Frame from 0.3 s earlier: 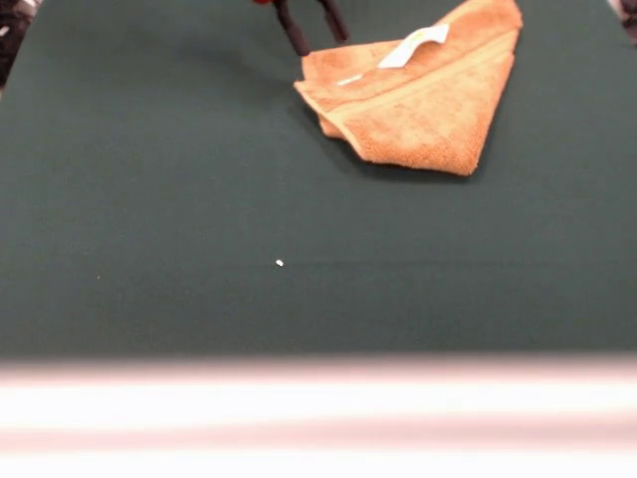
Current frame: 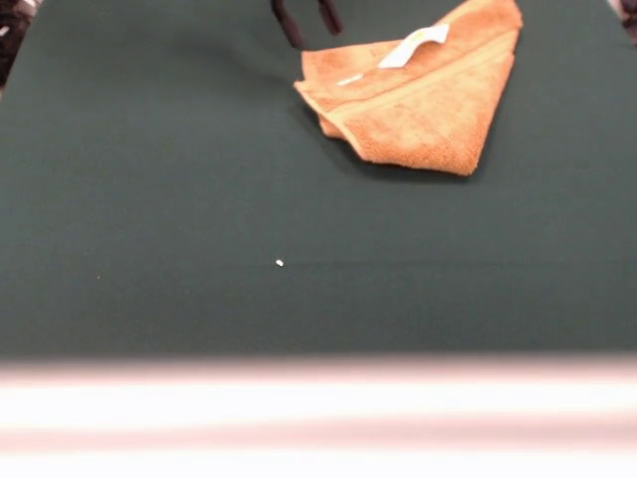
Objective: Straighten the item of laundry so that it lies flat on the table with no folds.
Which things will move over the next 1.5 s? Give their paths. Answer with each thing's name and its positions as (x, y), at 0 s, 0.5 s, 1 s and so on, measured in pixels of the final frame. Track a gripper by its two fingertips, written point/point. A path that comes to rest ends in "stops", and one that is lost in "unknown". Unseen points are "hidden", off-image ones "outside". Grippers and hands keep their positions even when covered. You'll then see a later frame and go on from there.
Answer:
robot gripper: (298, 46)/(336, 32) (288, 28)/(325, 15) stops

